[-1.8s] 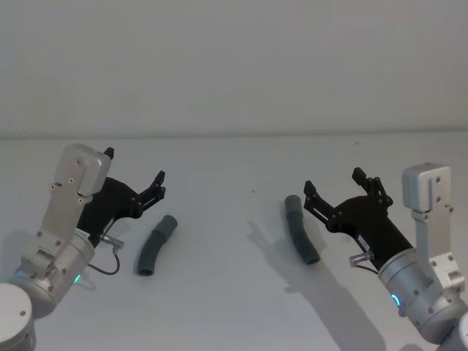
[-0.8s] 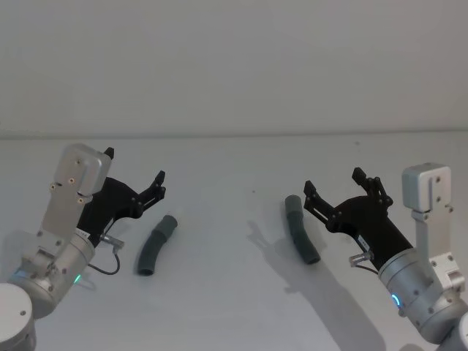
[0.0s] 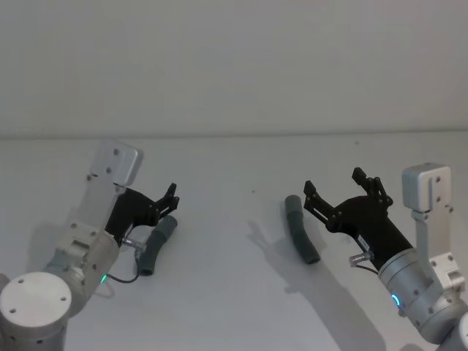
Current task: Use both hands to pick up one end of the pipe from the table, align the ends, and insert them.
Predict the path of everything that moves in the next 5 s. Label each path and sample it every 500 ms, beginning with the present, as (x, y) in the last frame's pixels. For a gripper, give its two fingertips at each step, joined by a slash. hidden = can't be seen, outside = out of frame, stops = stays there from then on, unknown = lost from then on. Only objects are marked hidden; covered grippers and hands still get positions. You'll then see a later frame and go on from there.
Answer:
robot's left gripper: (125, 164)/(172, 185) (118, 188)/(166, 207) (123, 198)/(169, 218) (135, 199)/(179, 218) (138, 211)/(182, 229) (142, 218)/(185, 237) (143, 229)/(185, 245) (145, 233)/(179, 245) (146, 230)/(176, 241) (149, 229)/(165, 234) (152, 231)/(167, 236)

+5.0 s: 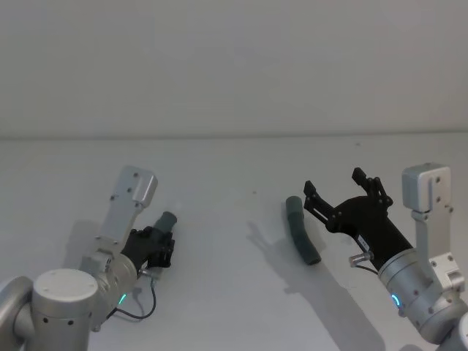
gray hose with white connector: (156, 237) (167, 214) (175, 187) (180, 181) (173, 197) (147, 229) (141, 234) stops
robot's left gripper: (152, 231)/(167, 236) (165, 204)/(179, 210) (178, 175)/(191, 185) (186, 171)/(196, 184) (183, 188)/(189, 204) (159, 219)/(161, 237) (148, 227)/(150, 244) (147, 224)/(150, 241) stops
robot's right gripper: (308, 183)/(355, 169) (308, 183)/(355, 169) (308, 183)/(355, 169) (308, 183)/(355, 169) (308, 183)/(355, 169) (308, 183)/(355, 169) (308, 183)/(355, 169) (308, 183)/(355, 169) (297, 180)/(343, 162) (283, 180)/(329, 161) (286, 191)/(333, 176)

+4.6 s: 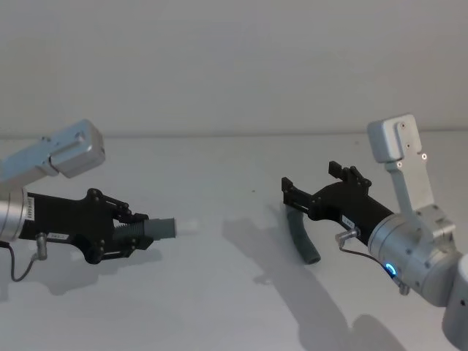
gray hose with wide socket: (299, 230) (299, 230) (299, 230) (299, 230) (299, 230) (300, 230) (302, 229) (304, 228) (306, 221) (300, 196) (293, 178)
robot's right gripper: (284, 181)/(330, 164) (284, 195)/(330, 180) (275, 209)/(319, 192) (278, 216)/(321, 200) (278, 224)/(320, 213) (278, 227)/(319, 217) (283, 228)/(315, 220) (298, 232)/(311, 229) (301, 225)/(311, 223) (298, 202)/(307, 198) (290, 184)/(298, 178)

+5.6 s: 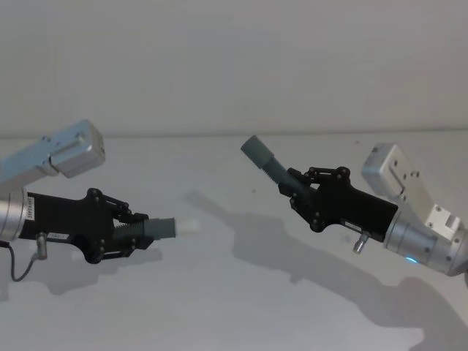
gray hose with wide socket: (282, 176) (282, 189) (294, 215) (305, 240) (307, 249) (297, 234) (284, 227) (270, 228) (262, 228) (258, 227) (254, 225)
robot's right gripper: (281, 184)/(287, 174) (284, 197)/(287, 185) (300, 226)/(301, 212) (319, 257)/(316, 243) (313, 252)/(310, 239) (302, 235)/(300, 221) (290, 232)/(288, 219) (275, 234)/(273, 221) (267, 233)/(265, 220) (264, 231)/(262, 219) (260, 228)/(258, 216)

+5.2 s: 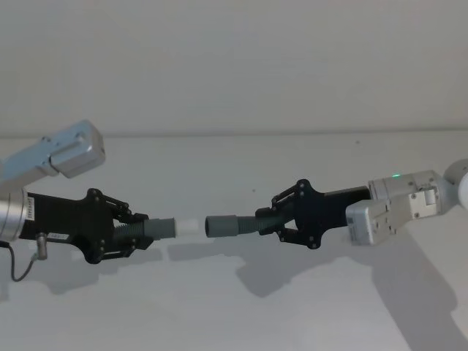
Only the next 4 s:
gray hose with wide socket: (253, 224) (249, 224) (246, 223) (245, 224) (242, 227) (236, 228) (232, 228) (227, 230) (224, 230)
robot's right gripper: (259, 228)/(256, 216) (255, 229)/(253, 217) (252, 227)/(250, 215) (252, 228)/(249, 215) (249, 232)/(246, 220) (244, 233)/(241, 221) (240, 233)/(238, 221) (233, 236)/(230, 224) (229, 237)/(226, 225)

